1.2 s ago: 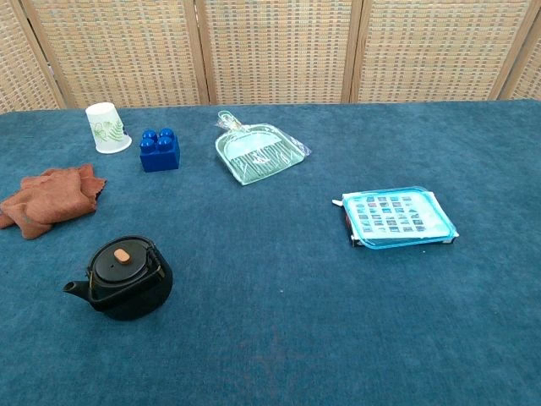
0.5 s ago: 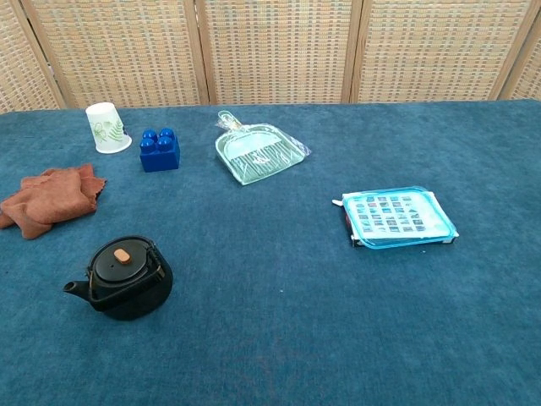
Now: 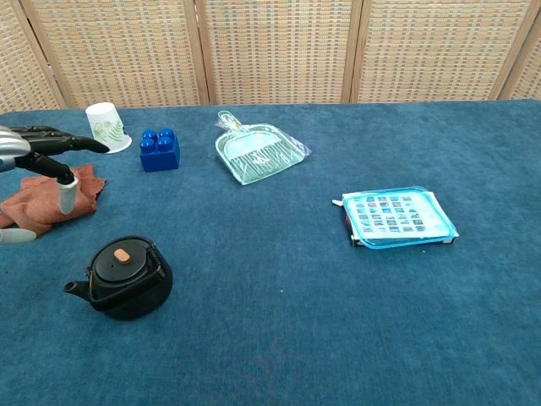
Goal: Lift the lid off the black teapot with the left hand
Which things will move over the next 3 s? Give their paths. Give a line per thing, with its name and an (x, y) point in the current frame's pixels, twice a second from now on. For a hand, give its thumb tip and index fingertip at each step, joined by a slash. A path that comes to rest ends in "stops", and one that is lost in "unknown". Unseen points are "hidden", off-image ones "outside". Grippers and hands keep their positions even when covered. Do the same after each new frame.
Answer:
black teapot lid with wooden knob: (121, 261) (121, 261) (121, 261) (122, 261) (121, 248) (114, 208) (124, 215)
left hand: (35, 235)/(66, 212) (83, 250)/(106, 237) (107, 257)/(125, 249) (115, 260)/(130, 252) (117, 247)/(130, 239) (109, 205)/(119, 197) (118, 208)/(134, 198)

